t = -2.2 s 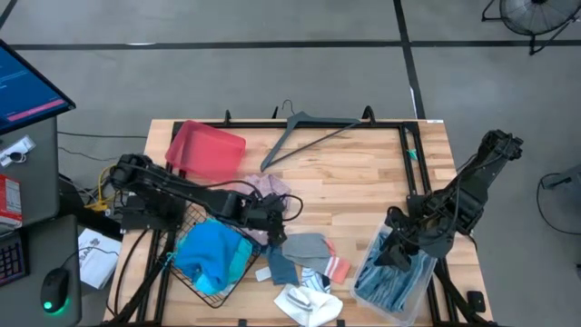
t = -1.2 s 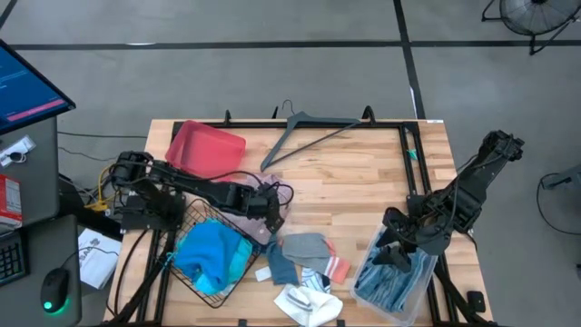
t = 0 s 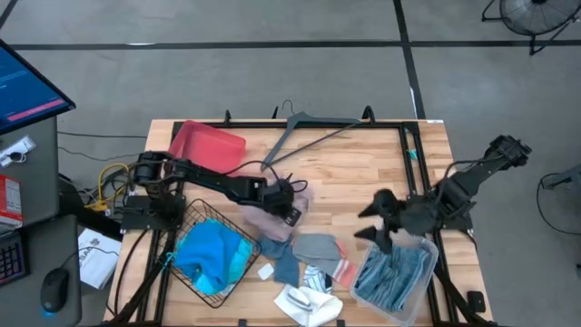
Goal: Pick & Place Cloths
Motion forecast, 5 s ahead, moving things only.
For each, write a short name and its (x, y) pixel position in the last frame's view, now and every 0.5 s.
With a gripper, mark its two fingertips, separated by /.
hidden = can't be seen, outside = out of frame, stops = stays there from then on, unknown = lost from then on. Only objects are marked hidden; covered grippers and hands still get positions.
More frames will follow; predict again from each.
pink shirt: (276, 211) (290, 210) (304, 210) (302, 215) (303, 222) (309, 220) (337, 226) (393, 267) (418, 288) (400, 293) (389, 288)
robot's left gripper: (292, 210)/(292, 211) (310, 204)/(311, 204) (315, 211)/(315, 211) (318, 214)/(318, 215) (319, 215)/(320, 216) (314, 204)/(314, 214) (277, 174)/(274, 184) (265, 182)/(263, 190) stops
robot's right gripper: (353, 233)/(358, 215) (341, 203)/(346, 183) (334, 217)/(329, 193) (329, 222)/(321, 198) (324, 220)/(322, 214) (324, 213)/(323, 210) (356, 215)/(356, 212) (413, 255)/(411, 252) (433, 271)/(431, 267) (403, 265)/(401, 262) (387, 264)/(385, 262)

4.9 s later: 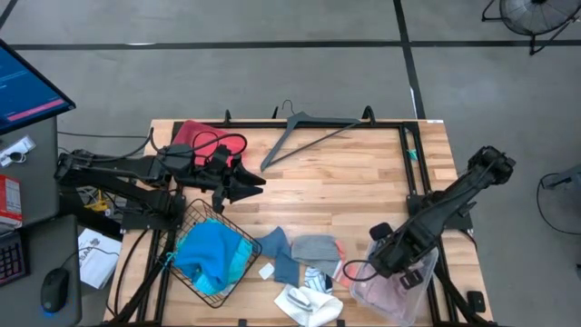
pink shirt: (389, 289) (385, 282) (381, 276) (380, 273) (381, 273) (380, 273) (379, 276) (379, 277) (380, 272) (383, 262) (385, 253)
grey and pink sock: (321, 254) (319, 249) (316, 244) (315, 242) (315, 242) (315, 241) stops
clear plastic bin: (395, 274) (393, 270) (392, 265) (391, 263) (391, 263) (389, 263) (385, 268) (385, 272) (386, 267) (389, 257) (392, 247)
robot's left gripper: (266, 182)/(263, 189) (266, 180)/(264, 187) (266, 170)/(266, 177) stops
robot's right gripper: (387, 264)/(386, 262) (381, 260)/(380, 257) (389, 254)/(389, 251) (383, 260)/(384, 257) (382, 261)/(383, 258) (379, 259)/(381, 250) (386, 274)/(388, 253) (373, 272)/(373, 257) (371, 271)/(371, 270) (379, 269)/(379, 268) (381, 256)/(381, 253)

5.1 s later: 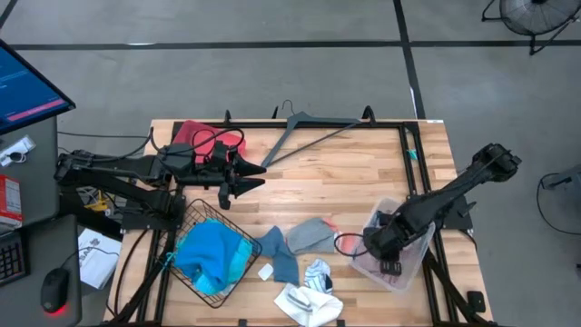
grey and pink sock: (318, 237) (318, 237) (318, 237) (317, 238) (309, 229) (298, 213) (298, 204) (294, 203) (293, 200) (279, 184) (241, 156)
robot's left gripper: (266, 171)/(266, 180) (266, 172)/(265, 181) (262, 180)/(258, 190) (238, 168)/(233, 179) (239, 168)/(233, 180) (258, 178)/(255, 190) (282, 178)/(277, 200) (295, 178)/(291, 202) (294, 184)/(292, 194) (267, 151)/(267, 151) (221, 126)/(221, 126)
robot's right gripper: (382, 257)/(382, 252) (362, 252)/(362, 237) (320, 250)/(317, 231) (315, 249)/(314, 231) (312, 232)/(312, 231) (304, 199)/(304, 198) (300, 193)/(300, 193) (297, 199)/(297, 199) (291, 210)/(291, 209) (322, 198)/(321, 190) (337, 198)/(336, 189)

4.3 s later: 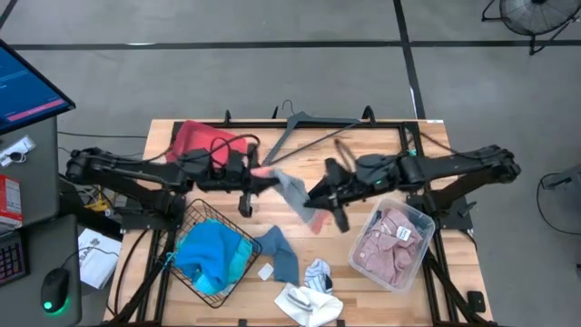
grey and pink sock: (294, 195) (256, 167) (218, 139) (224, 147) (231, 155) stops
robot's left gripper: (285, 176)/(285, 176) (235, 128)/(235, 128) (209, 126)/(209, 126) (213, 136)/(222, 146) (221, 148)/(234, 160) (246, 154)/(254, 171) (242, 150)/(249, 164) (240, 147)/(240, 147) (212, 142)/(212, 142) (217, 145)/(221, 149) (250, 145)/(257, 158)
robot's right gripper: (303, 205)/(303, 200) (337, 193)/(336, 184) (332, 209)/(332, 201) (331, 227)/(330, 214) (336, 240)/(337, 224) (330, 248)/(331, 233) (328, 248)/(329, 234) stops

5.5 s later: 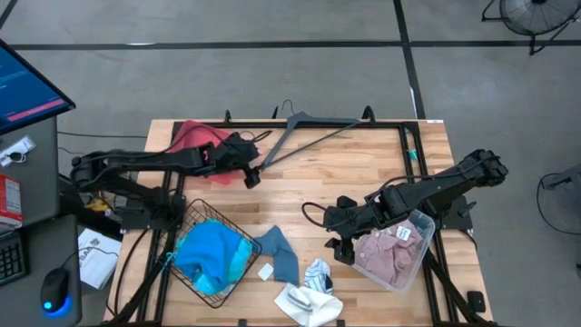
robot's left gripper: (258, 150)/(265, 164) (253, 154)/(259, 168) (250, 158)/(250, 158) (232, 140)/(232, 140) (245, 148)/(250, 158) (248, 150)/(255, 165) (249, 155)/(252, 159) (248, 148)/(248, 148) (221, 142)/(221, 142) (236, 153)/(241, 161) (252, 152)/(259, 167)

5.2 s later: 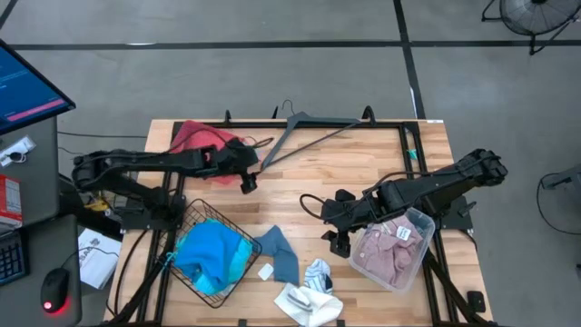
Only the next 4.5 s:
robot's left gripper: (254, 156)/(260, 170) (248, 154)/(253, 167) (250, 153)/(250, 153) (238, 136)/(239, 137) (256, 149)/(261, 163) (258, 151)/(263, 166) (255, 156)/(259, 170) (254, 158)/(254, 158) (247, 134)/(247, 134) (215, 133)/(215, 133)

